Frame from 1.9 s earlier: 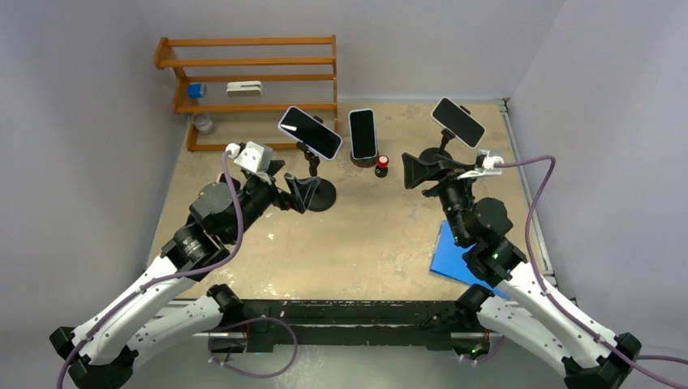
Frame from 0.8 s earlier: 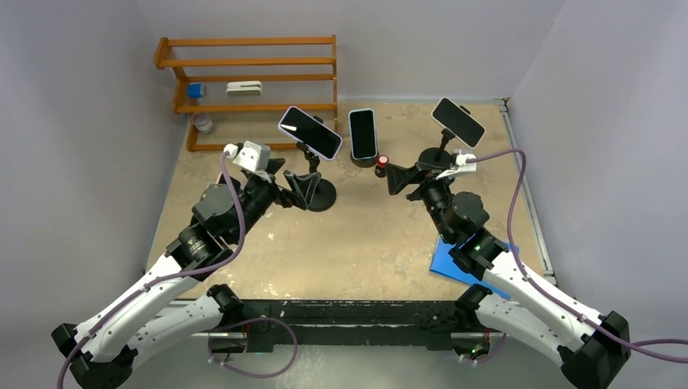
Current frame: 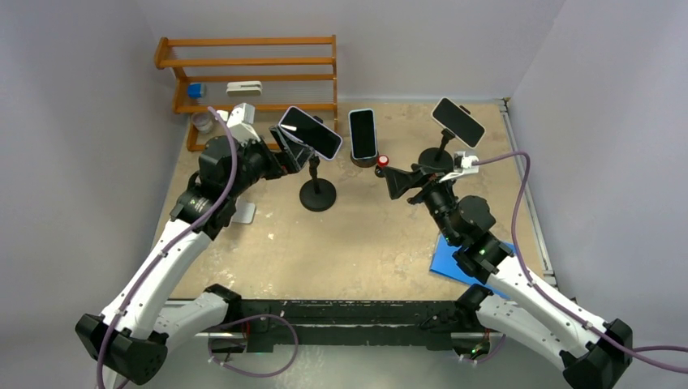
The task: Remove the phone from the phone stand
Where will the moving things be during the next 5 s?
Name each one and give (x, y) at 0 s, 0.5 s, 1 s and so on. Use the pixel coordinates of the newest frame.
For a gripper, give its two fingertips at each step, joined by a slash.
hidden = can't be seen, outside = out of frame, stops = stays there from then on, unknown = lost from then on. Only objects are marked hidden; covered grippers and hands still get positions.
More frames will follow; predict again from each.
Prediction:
phone in lavender case: (311, 133) (311, 133) (311, 133) (311, 133) (311, 133) (313, 133) (316, 135) (320, 143) (329, 157) (336, 170) (337, 180)
black round-base phone stand: (316, 173) (316, 173) (316, 173) (316, 173) (316, 173) (316, 173) (317, 174) (320, 181) (323, 194) (329, 204) (330, 211)
robot's left gripper: (287, 154)/(312, 149) (290, 151)/(307, 139) (298, 147)/(311, 137) (302, 144)/(311, 137) (305, 146)/(312, 140) (308, 144)/(311, 141) (310, 146)/(314, 143) (315, 152)/(318, 149) (320, 162)/(322, 160) (326, 171)/(327, 170) (326, 181)/(327, 181)
robot's right gripper: (385, 166)/(411, 164) (387, 168)/(413, 164) (387, 168)/(413, 164) (387, 168)/(413, 164) (387, 168)/(413, 164) (387, 168)/(413, 165) (387, 168)/(414, 165) (390, 168)/(417, 165) (395, 160)/(423, 158) (388, 164)/(415, 156) (374, 156)/(403, 147)

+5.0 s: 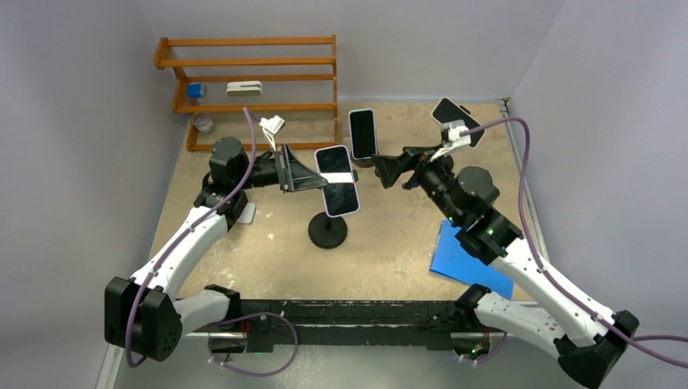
robot's left gripper: (326, 181)/(327, 181) (322, 185)/(324, 185) (314, 185)/(321, 186) (287, 180)/(306, 183) (259, 158)/(285, 159) (255, 160)/(283, 164) (258, 170)/(285, 175) (259, 171)/(286, 177) (264, 181)/(289, 182) (280, 186)/(300, 185) (290, 189)/(306, 188)
robot's right gripper: (373, 155)/(403, 147) (369, 155)/(401, 148) (367, 158)/(398, 151) (373, 137)/(405, 138) (348, 102)/(381, 95) (328, 176)/(361, 158) (324, 201)/(355, 181) (318, 202)/(351, 182) (312, 205)/(344, 185) (315, 202)/(345, 185) (317, 202)/(344, 186)

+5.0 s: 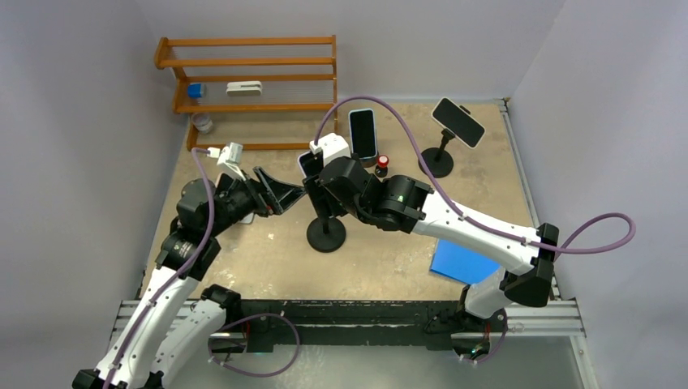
robot's left gripper: (291, 189)/(306, 188) (305, 188)/(313, 187) (312, 190)/(317, 190) (311, 188)/(315, 188) (312, 190)/(314, 190) (313, 190)/(314, 190) (310, 191)/(311, 192) stops

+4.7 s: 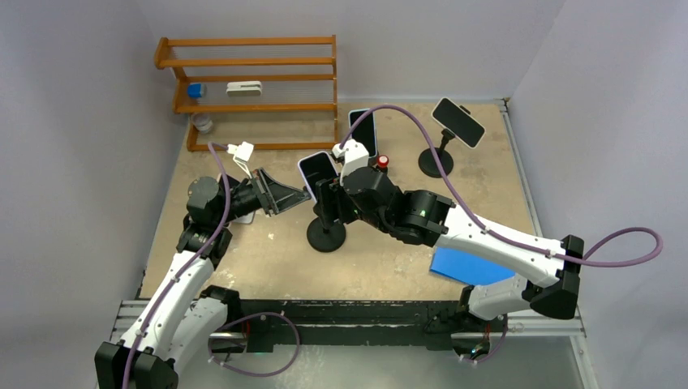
phone in lavender case: (323, 185) (321, 183) (320, 182) (330, 172) (345, 158) (347, 136) (351, 126) (354, 124) (355, 125) (349, 137) (338, 164)
robot's left gripper: (307, 192)/(308, 193) (307, 191)/(309, 191) (307, 187)/(308, 188) (307, 189)/(311, 189) (289, 160)/(299, 166) (296, 128)/(306, 147) (322, 111)/(333, 127) (337, 113)/(346, 121) (354, 122)/(355, 123) (354, 130)/(355, 131) (329, 165)/(329, 167)
robot's right gripper: (318, 205)/(345, 193) (317, 205)/(343, 193) (315, 203)/(340, 190) (322, 200)/(344, 184) (339, 189)/(362, 170) (337, 155)/(368, 142) (335, 150)/(368, 139) (337, 146)/(371, 135) (338, 147)/(372, 137) (333, 162)/(371, 144) (364, 212)/(382, 177)

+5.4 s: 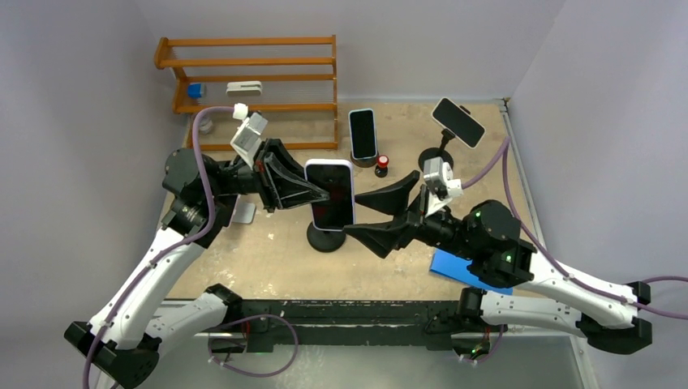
phone in lavender case: (330, 194) (331, 202) (352, 189) (380, 184) (373, 219) (365, 236) (363, 239) stops
robot's left gripper: (330, 188)/(329, 192) (330, 197)/(329, 200) (326, 170)/(325, 203) (284, 157)/(307, 177) (288, 169)/(310, 185) stops
robot's right gripper: (344, 225)/(352, 197) (331, 216)/(335, 204) (355, 191)/(357, 190) (400, 175)/(402, 175) (374, 229)/(375, 229) (363, 238)/(365, 238) (363, 243)/(364, 244) (360, 242)/(368, 245) (360, 239)/(372, 243) (370, 236)/(382, 242) (381, 210)/(394, 212)

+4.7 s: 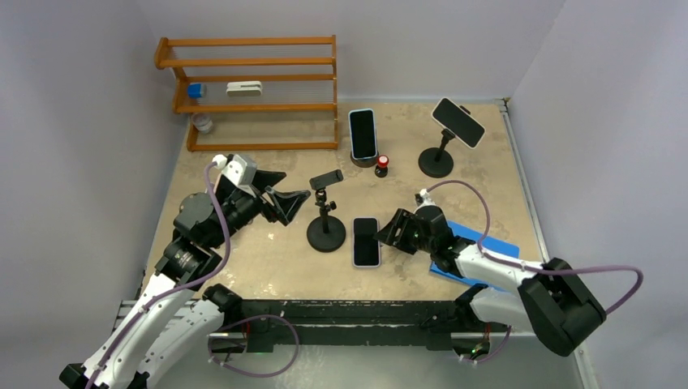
black round-base phone stand: (326, 215) (326, 215) (326, 215) (326, 215) (326, 214) (319, 199) (312, 173) (309, 154) stops
robot's left gripper: (288, 173)/(309, 190) (287, 173)/(308, 189) (284, 171)/(306, 186) (282, 171)/(305, 186) (281, 171)/(304, 186) (279, 171)/(302, 186) (265, 168)/(290, 180) stops
robot's right gripper: (375, 235)/(389, 240) (360, 211)/(374, 205) (327, 218)/(349, 204) (304, 202)/(326, 190) (307, 195)/(319, 189) (301, 188)/(314, 182) (291, 150)/(304, 145) (291, 130)/(304, 127) (288, 129)/(301, 125) (288, 128)/(301, 125) (286, 132)/(307, 126)

